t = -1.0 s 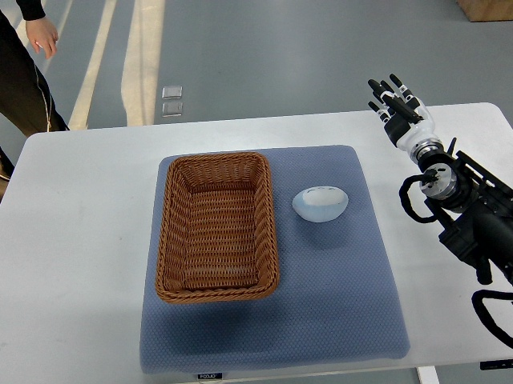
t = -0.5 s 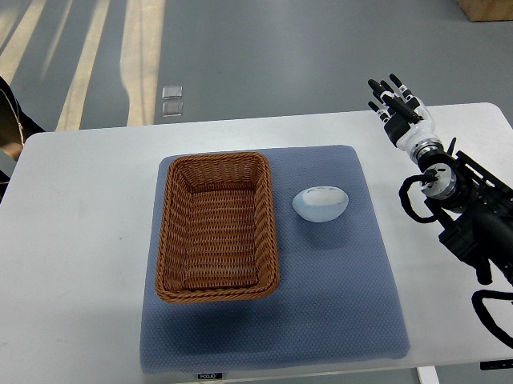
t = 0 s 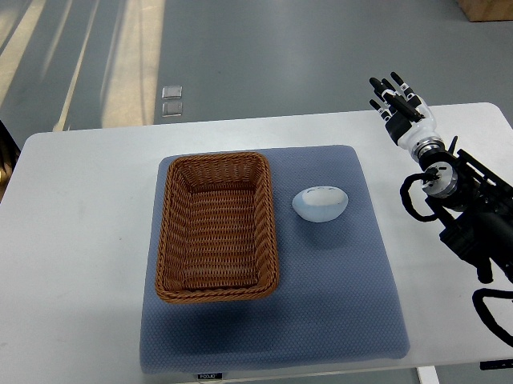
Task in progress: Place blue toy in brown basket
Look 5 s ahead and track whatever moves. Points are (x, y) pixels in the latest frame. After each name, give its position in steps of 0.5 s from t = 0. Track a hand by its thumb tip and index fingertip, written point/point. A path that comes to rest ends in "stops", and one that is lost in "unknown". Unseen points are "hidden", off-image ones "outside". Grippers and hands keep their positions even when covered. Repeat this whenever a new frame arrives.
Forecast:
light blue plush toy: (320, 204) (320, 204) (320, 204) (320, 204) (320, 204) (320, 204) (322, 211) (322, 208) (276, 163) (205, 168) (196, 214)
right robot hand, black and white: (372, 80)/(393, 74) (386, 62)/(409, 54) (386, 62)/(406, 28) (374, 102)/(375, 59) (354, 168)/(324, 129) (341, 219)/(298, 185) (334, 221)/(306, 195) (329, 212)/(309, 193) (283, 168)/(263, 146) (213, 173)/(191, 150) (205, 219)/(179, 195)

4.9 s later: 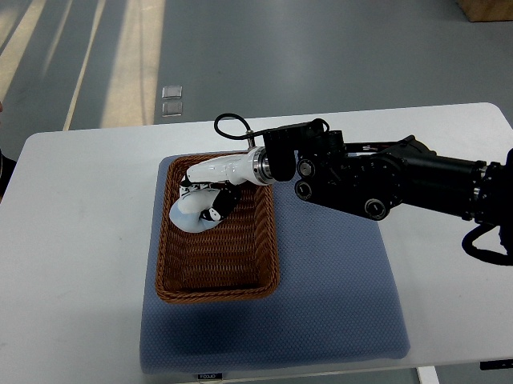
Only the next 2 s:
light blue plush toy: (196, 210) (196, 229) (204, 254) stops
right robot hand, black and white: (202, 215)/(181, 195) (217, 237)/(171, 196) (227, 177)/(194, 123) (294, 133)/(285, 97) (361, 90)/(376, 71)
human hand on the left: outside outside (2, 112)/(16, 118) (8, 108)/(21, 113) (13, 103)/(27, 108)

